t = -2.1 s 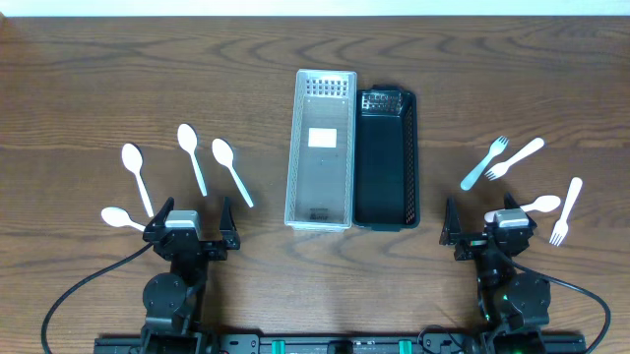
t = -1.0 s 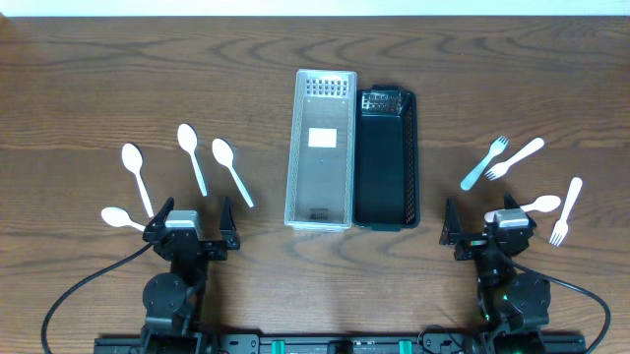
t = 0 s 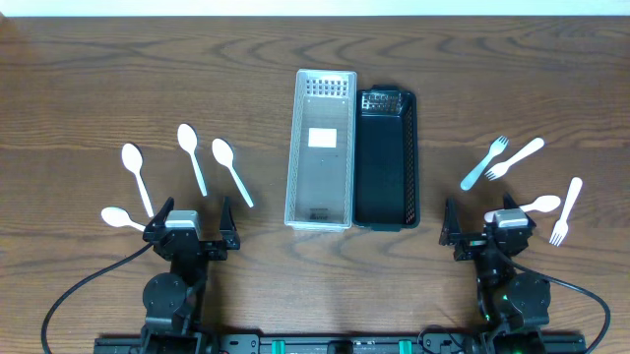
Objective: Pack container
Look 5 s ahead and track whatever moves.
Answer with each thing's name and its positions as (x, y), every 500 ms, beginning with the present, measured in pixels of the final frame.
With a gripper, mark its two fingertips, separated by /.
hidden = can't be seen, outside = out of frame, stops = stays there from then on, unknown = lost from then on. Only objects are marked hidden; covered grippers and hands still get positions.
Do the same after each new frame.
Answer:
robot's left gripper: (173, 199)/(226, 200) (176, 204)/(227, 203) (165, 184)/(222, 180) (175, 194)/(229, 191) stops
robot's right gripper: (450, 200)/(503, 195) (448, 198)/(498, 195) (447, 174)/(500, 173) (449, 145)/(456, 145) (427, 157)/(439, 157) (410, 157)/(422, 156) (438, 137)/(470, 141) (512, 108)/(551, 135) (514, 129)/(550, 158) (500, 146)/(529, 171) (506, 147)/(535, 176)

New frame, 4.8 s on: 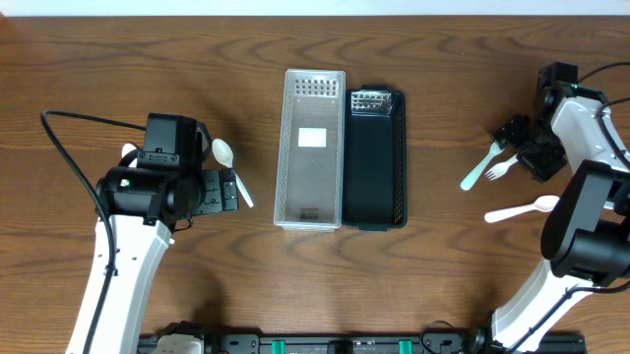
white plastic fork: (515, 159) (515, 159) (516, 161) (519, 164) (521, 166) (471, 135) (380, 155) (366, 165) stops
robot's right gripper: (505, 147)/(534, 176) (501, 155)/(529, 183) (509, 163)/(522, 177) (515, 169)/(518, 172) (514, 172)/(517, 174) (457, 127)/(459, 128) (384, 154)/(384, 154) (372, 116)/(401, 120) (499, 100)/(525, 121) (478, 135)/(505, 153) (476, 131)/(504, 147)

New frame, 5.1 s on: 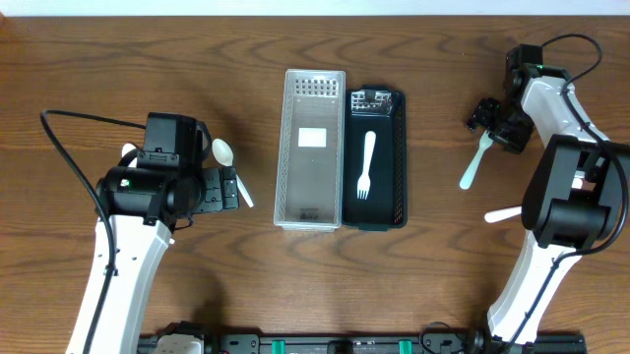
mint green plastic fork: (477, 158) (477, 158) (478, 159) (478, 162) (460, 160) (393, 159) (374, 189) stops
robot's right gripper: (476, 131)/(504, 148) (474, 135)/(504, 150) (480, 140)/(496, 148) (484, 142)/(492, 146) (468, 124)/(477, 128) (386, 136)/(396, 139) (365, 155)/(390, 160) (502, 112)/(528, 147) (557, 171)/(576, 212) (526, 188)/(547, 222) (523, 195)/(537, 217)

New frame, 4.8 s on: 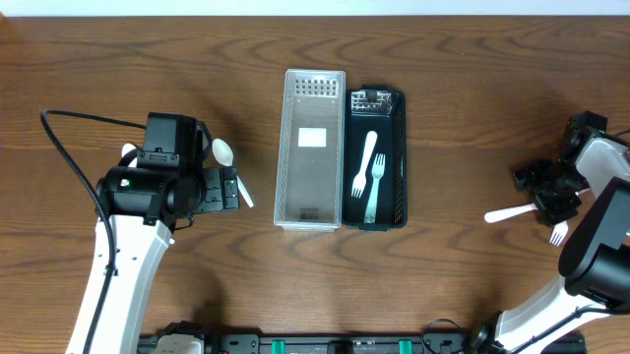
thick-handled white spoon: (524, 208) (524, 208) (523, 211) (515, 192) (452, 175) (364, 188) stops
robot's right gripper: (522, 191)/(542, 221) (523, 198)/(533, 214) (524, 207)/(528, 213) (519, 204)/(520, 206) (430, 134)/(432, 135) (369, 168)/(380, 170) (452, 101)/(480, 117) (583, 151)/(617, 189) (542, 208)/(576, 241) (540, 206)/(570, 237) (545, 211)/(565, 231)

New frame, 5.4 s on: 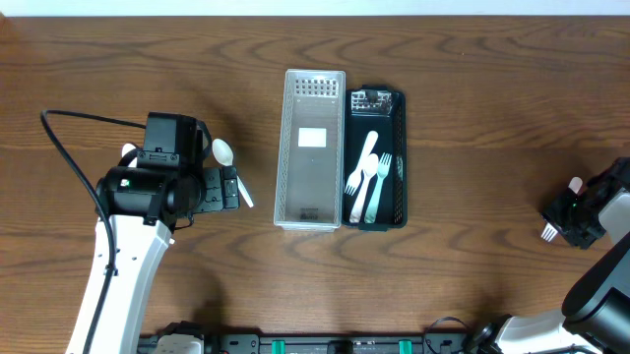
white plastic fork: (562, 209) (559, 208) (548, 190) (472, 136) (373, 133) (357, 157) (349, 156) stops
robot's left gripper: (178, 191)/(231, 188) (178, 191)/(231, 188) (178, 191)/(231, 188) (178, 191)/(231, 188) (178, 191)/(231, 188) (178, 191)/(231, 188) (173, 179)/(227, 168) (201, 173)/(246, 160) (212, 176)/(252, 160) (215, 181)/(255, 165) (228, 176)/(244, 169)
robot's right gripper: (548, 215)/(561, 228) (550, 217)/(558, 226) (540, 204)/(547, 210) (450, 128)/(459, 130) (374, 155)/(383, 154) (358, 151)/(394, 146) (457, 113)/(500, 127) (456, 152)/(499, 164) (453, 160)/(497, 172) stops

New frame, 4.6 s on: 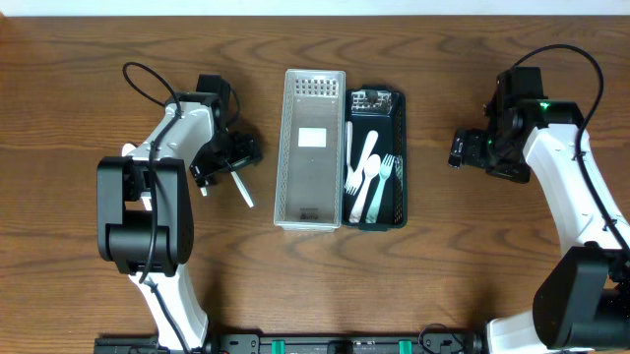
thin-handled white spoon: (232, 171) (232, 171) (234, 171) (269, 168) (304, 164) (311, 184) stops
robot's left gripper: (215, 181)/(255, 164) (230, 175)/(242, 170) (235, 173)/(236, 173) (235, 161)/(236, 161) (306, 155)/(307, 155) (293, 160)/(315, 164) (149, 132)/(196, 117) (165, 164)/(205, 149) (176, 172)/(215, 161) (178, 174)/(217, 163) (188, 172)/(209, 166)

